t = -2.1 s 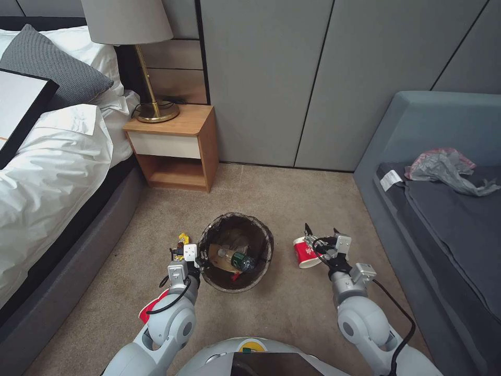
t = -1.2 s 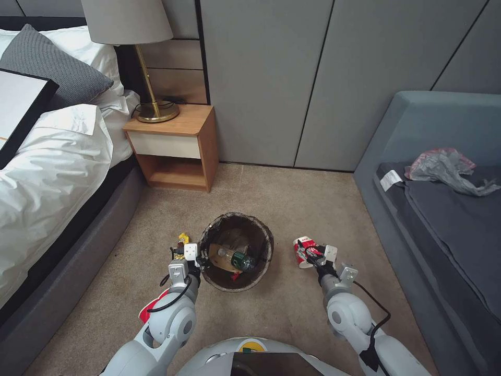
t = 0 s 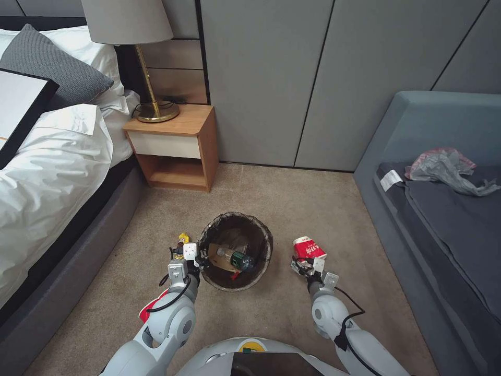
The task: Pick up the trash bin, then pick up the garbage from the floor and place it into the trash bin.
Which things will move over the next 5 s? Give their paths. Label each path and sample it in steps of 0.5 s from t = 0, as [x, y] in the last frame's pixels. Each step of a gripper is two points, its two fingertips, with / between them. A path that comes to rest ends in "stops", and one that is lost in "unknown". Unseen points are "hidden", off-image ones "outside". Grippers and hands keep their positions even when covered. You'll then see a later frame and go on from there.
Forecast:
red paper cup: [309, 251] [309, 251] [309, 251] [308, 251] [308, 250] [312, 250] [320, 236] [337, 197] [324, 168] [299, 167] [268, 194]
robot's right gripper: [320, 261]/[297, 253] [314, 263]/[292, 255] [308, 260]/[287, 252] [305, 258]/[290, 253] [299, 255]/[294, 254] [297, 254]/[297, 254] [304, 240]/[304, 240] [323, 195]/[323, 195] [314, 168]/[314, 168] [281, 183]/[281, 183] [256, 215]/[256, 215]

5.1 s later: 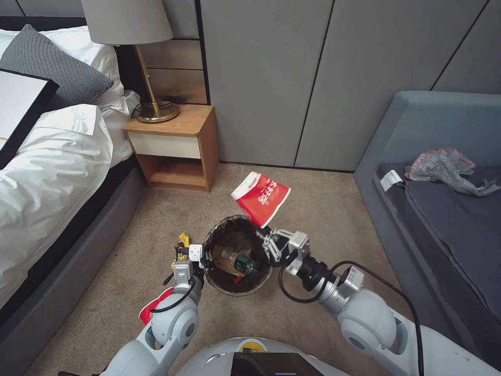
dark round trash bin: [240, 255] [240, 254] [240, 253] [240, 252] [240, 252] [240, 252] [240, 251] [238, 249] [236, 247] [234, 245] [233, 243]
red paper cup: [261, 199] [246, 216] [236, 230] [235, 235] [230, 243] [229, 244] [229, 244] [227, 241] [225, 238] [224, 236] [223, 234]
plastic bottle with green label: [241, 262] [241, 261] [241, 259] [241, 259] [244, 258] [245, 258] [245, 258] [243, 255] [241, 253] [240, 251] [239, 249]
robot's left gripper: [211, 244]/[211, 244] [211, 244]/[211, 244] [210, 243]/[210, 243] [210, 242]/[210, 242] [210, 242]/[211, 242] [211, 241]/[211, 241] [210, 241]/[210, 241] [209, 239]/[209, 239] [206, 237]/[206, 237] [204, 235]/[204, 235] [203, 234]/[203, 234]
robot's right gripper: [253, 220]/[253, 220] [244, 232]/[244, 232] [230, 247]/[230, 248] [229, 258]/[229, 258] [234, 253]/[224, 265] [251, 227]/[229, 251] [313, 160]/[282, 168] [369, 171]/[334, 169] [373, 197]/[337, 195] [371, 211]/[336, 207] [368, 210]/[333, 206]

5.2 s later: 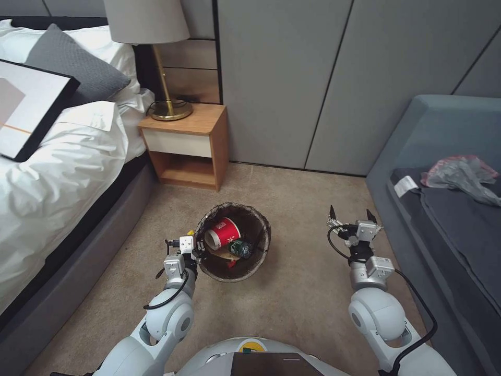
yellow snack wrapper: [190, 245] hidden hidden hidden [272, 240] [272, 240] [272, 240] [272, 243] [272, 249] stops
robot's right gripper: [367, 210]/[332, 205] [364, 210]/[330, 207] [362, 211]/[328, 207] [364, 211]/[329, 206] [364, 210]/[330, 205] [362, 211]/[328, 205] [361, 213]/[327, 208] [361, 213]/[327, 208] [360, 212]/[326, 207] [358, 212]/[325, 207] [348, 212]/[317, 209]

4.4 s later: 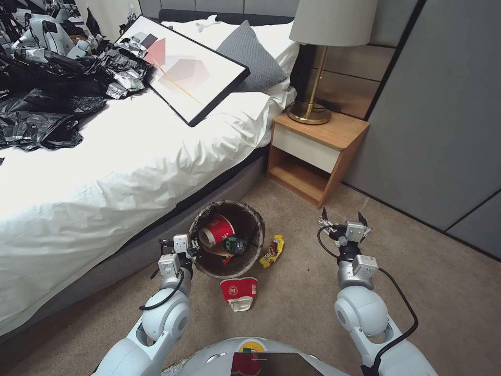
robot's right gripper: [359, 212]/[325, 207] [352, 212]/[320, 208] [321, 218]/[296, 218] [309, 222]/[287, 222] [303, 233]/[282, 234] [294, 239]/[273, 240] [285, 245]/[264, 246] [285, 250]/[264, 250] [284, 252]/[263, 252] [275, 251]/[266, 252] [273, 249]/[273, 249]

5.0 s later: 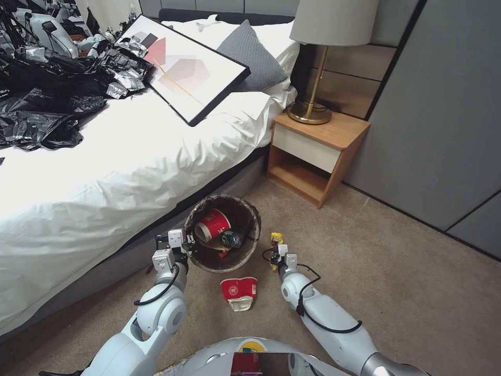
yellow snack wrapper: [276, 251] [287, 226] [311, 177] [287, 157] [250, 183] [229, 215] [230, 220] [231, 229] [228, 240] [225, 245] [225, 245]
robot's right gripper: [273, 249]/[273, 249] [287, 220]/[286, 220] [310, 174]/[310, 174] [306, 158]/[305, 158] [294, 155]/[293, 155] [245, 187]/[245, 187] [228, 221]/[228, 221] [235, 220]/[224, 229] [245, 214]/[222, 231] [253, 195]/[227, 212] [273, 170]/[245, 182]

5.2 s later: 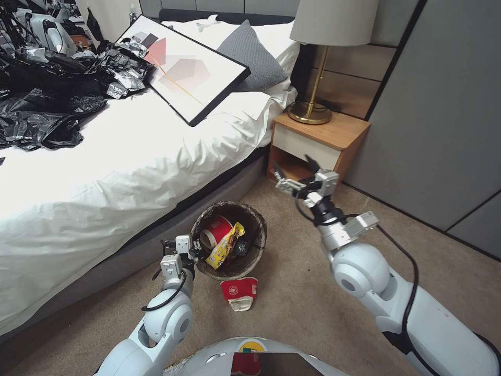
robot's right gripper: [293, 158]/[263, 167] [353, 177]/[319, 177] [358, 194]/[324, 193] [352, 195]/[319, 194] [350, 195]/[317, 193] stops

